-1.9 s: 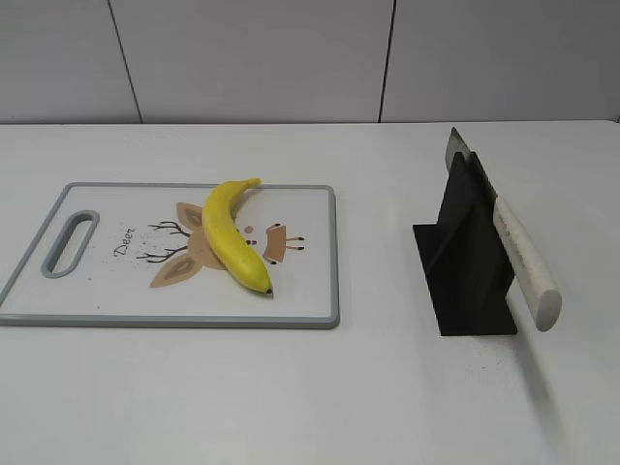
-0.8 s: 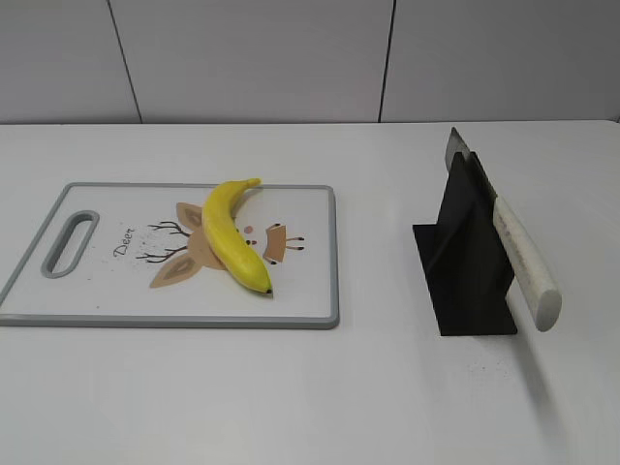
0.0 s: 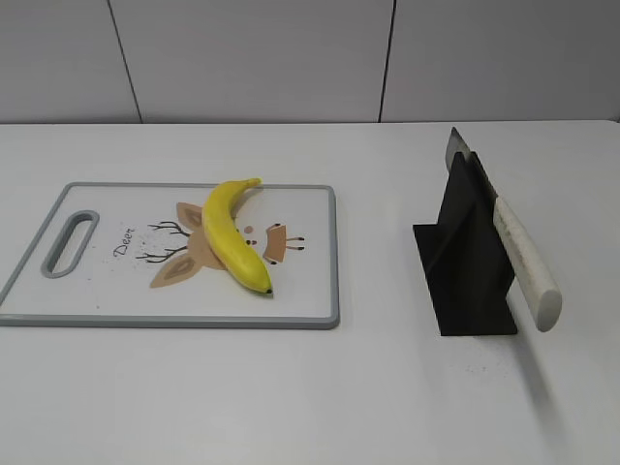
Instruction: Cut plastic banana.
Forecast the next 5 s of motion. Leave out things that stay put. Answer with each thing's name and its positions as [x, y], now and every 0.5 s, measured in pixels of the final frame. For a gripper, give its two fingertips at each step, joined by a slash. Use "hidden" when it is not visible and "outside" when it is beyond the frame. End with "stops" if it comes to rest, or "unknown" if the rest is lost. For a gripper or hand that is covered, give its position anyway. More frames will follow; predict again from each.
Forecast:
white-handled knife: [500, 221] [500, 221] [500, 221] [500, 221] [500, 221] [501, 221] [507, 213] [496, 166] [421, 141] [347, 115] [287, 89]
robot's right gripper: outside outside outside [565, 249]/outside [492, 275]/[558, 267] [503, 292]/[534, 288] [515, 286]/[538, 285] [520, 199]/[542, 197] [460, 110]/[470, 99] [427, 147]/[429, 132] [389, 112]/[389, 99]

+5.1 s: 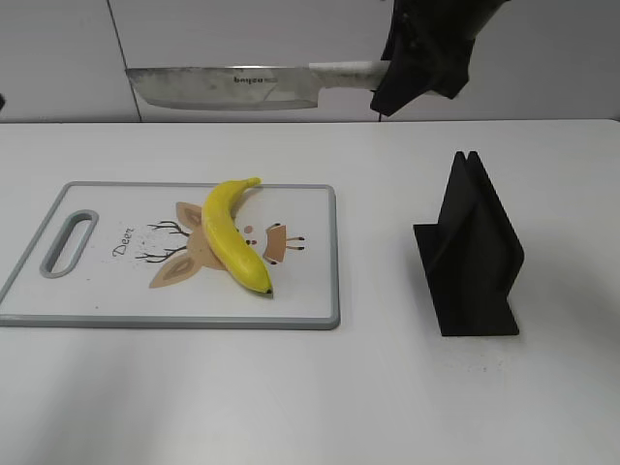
white-handled knife: [281, 84] [255, 97] [248, 108] [250, 123] [255, 154] [263, 191] [264, 204] [266, 204] [268, 197] [275, 164] [295, 133]
robot's left gripper: outside [94, 24]/[101, 77] [160, 102]/[161, 139] [160, 122]/[160, 123] [174, 160]/[174, 160] [179, 202]/[179, 202] [184, 224]/[184, 224] [185, 225]/[185, 226] [182, 210]/[182, 210] [177, 150]/[181, 184] [140, 68]/[166, 115]
robot's right gripper: [381, 111]/[381, 98] [349, 121]/[347, 109] [343, 133]/[342, 122] [337, 139]/[335, 128] [343, 173]/[342, 163] [340, 199]/[340, 188] [340, 223]/[340, 212] [340, 223]/[340, 213] [344, 210]/[343, 199] [346, 176]/[346, 165] [365, 156]/[365, 145]

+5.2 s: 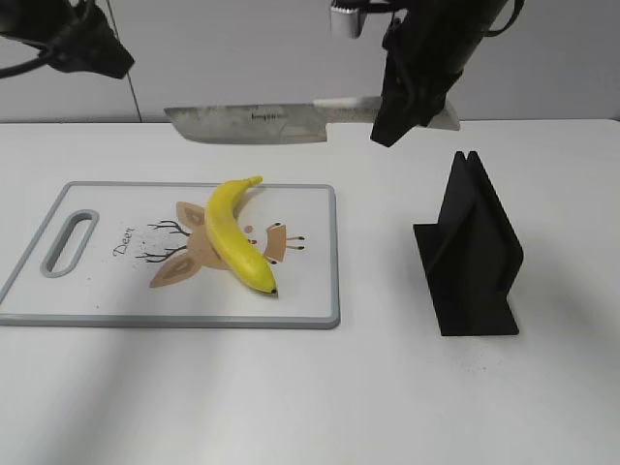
white-handled knife: [305, 120] [378, 44] [477, 52] [539, 108] [537, 135] [525, 143] [516, 171] [515, 184] [522, 180] [520, 187] [510, 207]
robot's left gripper: [89, 32]/[132, 75] outside/[16, 77] outside outside outside stops
robot's right gripper: [380, 142]/[382, 130] [405, 76]/[420, 71] [505, 101]/[527, 99] [565, 152]/[589, 150] [545, 171]/[569, 170] [530, 185]/[554, 185] [520, 216]/[543, 216] [519, 243]/[541, 244] [525, 224]/[548, 226] [522, 232]/[544, 233] [513, 252]/[535, 252]

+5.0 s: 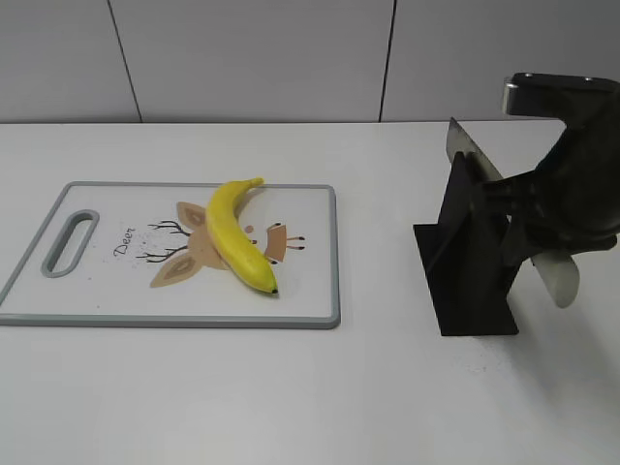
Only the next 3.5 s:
white-handled knife: [510, 208] [506, 213] [503, 217] stops
robot's right gripper: [512, 253]/[534, 254] [486, 264]/[546, 263] [538, 287]/[616, 270] outside outside outside stops

